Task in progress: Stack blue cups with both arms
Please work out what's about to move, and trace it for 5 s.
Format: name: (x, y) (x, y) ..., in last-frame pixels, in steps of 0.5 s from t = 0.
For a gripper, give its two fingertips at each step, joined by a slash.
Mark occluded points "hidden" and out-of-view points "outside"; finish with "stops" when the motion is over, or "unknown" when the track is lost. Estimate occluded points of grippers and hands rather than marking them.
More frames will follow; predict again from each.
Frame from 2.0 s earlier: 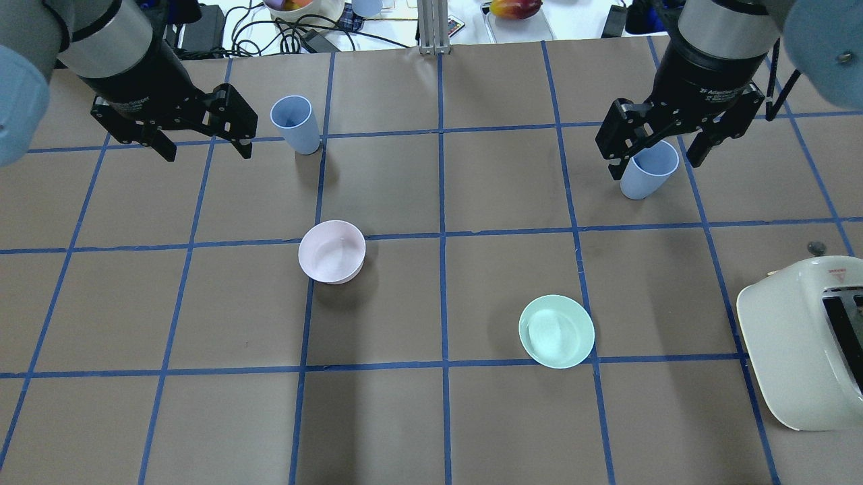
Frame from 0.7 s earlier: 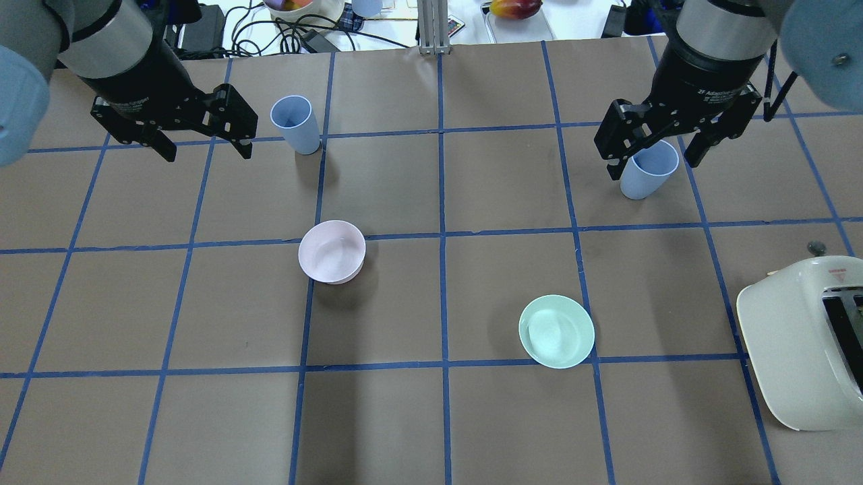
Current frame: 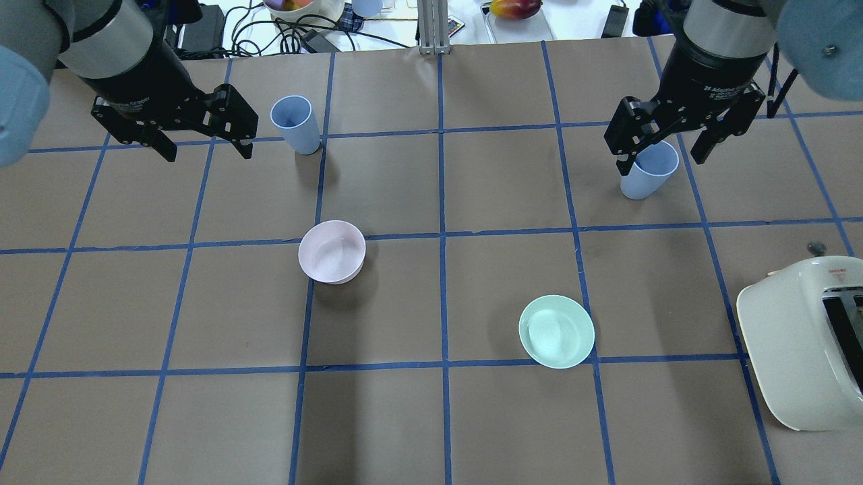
blue cup: (295, 124) (295, 124) (295, 124) (295, 124) (295, 124) (295, 124) (297, 122) (299, 118) (343, 147) (397, 202) (430, 261)
blue cup: (649, 168) (649, 168) (649, 168) (649, 168) (649, 168) (649, 168) (649, 168) (649, 168) (654, 172) (660, 171) (662, 154)
robot's left gripper: (178, 156)/(247, 153) (179, 155)/(248, 152) (199, 127)/(262, 123) (249, 95)/(301, 93) (285, 103)/(331, 104) (291, 110)/(328, 114) (302, 117)/(323, 120) (311, 113)/(313, 113) (362, 124)/(364, 124) (424, 194)/(427, 194) (454, 248)/(456, 248)
robot's right gripper: (624, 170)/(693, 159) (642, 153)/(709, 146) (678, 129)/(736, 119) (680, 133)/(730, 122) (683, 147)/(729, 136) (676, 148)/(721, 140) (663, 155)/(705, 149) (660, 165)/(695, 160) (672, 177)/(677, 176) (678, 171)/(681, 171) (680, 154)/(683, 154)

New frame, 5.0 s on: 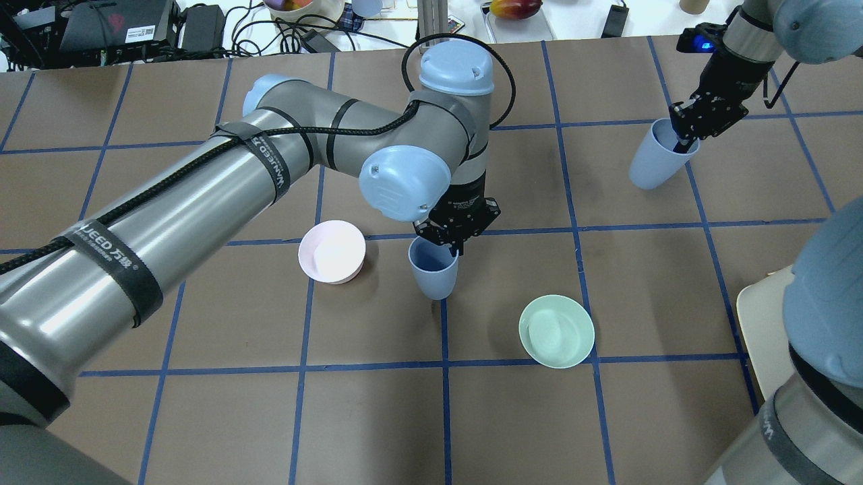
blue cup: (662, 152) (639, 143) (625, 128) (632, 130) (601, 140) (533, 161) (483, 193) (451, 224) (442, 239) (441, 248) (442, 258)
robot's left gripper: (455, 250)/(457, 249) (459, 255)/(462, 254) (438, 256)/(476, 245) (381, 216)/(440, 197) (254, 151)/(325, 145) (198, 124)/(267, 124) (199, 152)/(267, 152) stops
robot's right gripper: (679, 153)/(681, 153) (657, 143)/(660, 143) (643, 131)/(646, 130) (647, 130)/(650, 130) (640, 139)/(643, 139) (550, 161)/(554, 160) (499, 191)/(502, 190) (472, 223)/(476, 223) (467, 237)/(470, 236) (465, 248)/(469, 247) (447, 245)/(485, 239)

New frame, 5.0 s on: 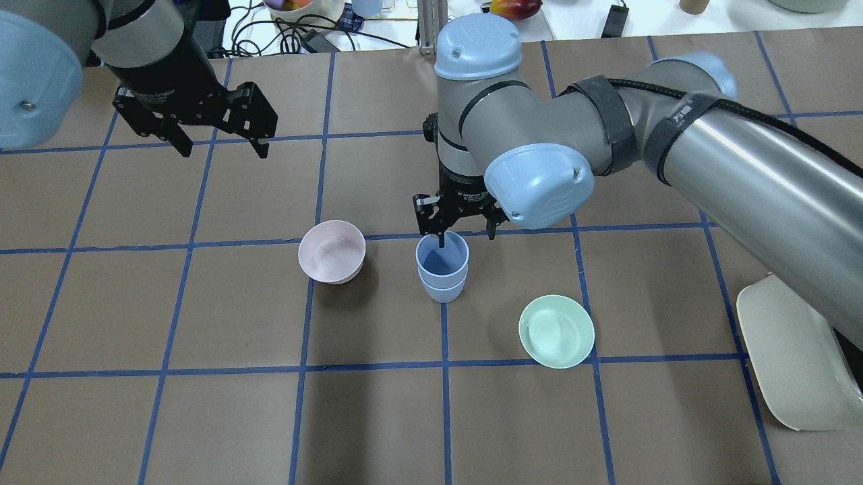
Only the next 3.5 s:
robot's right gripper: (447, 242)/(487, 235) (480, 175)/(542, 167) (565, 163)/(637, 155) (606, 175)/(683, 164) (628, 171)/(706, 161) (619, 172)/(695, 166) (597, 171)/(671, 169) (596, 161)/(670, 160)

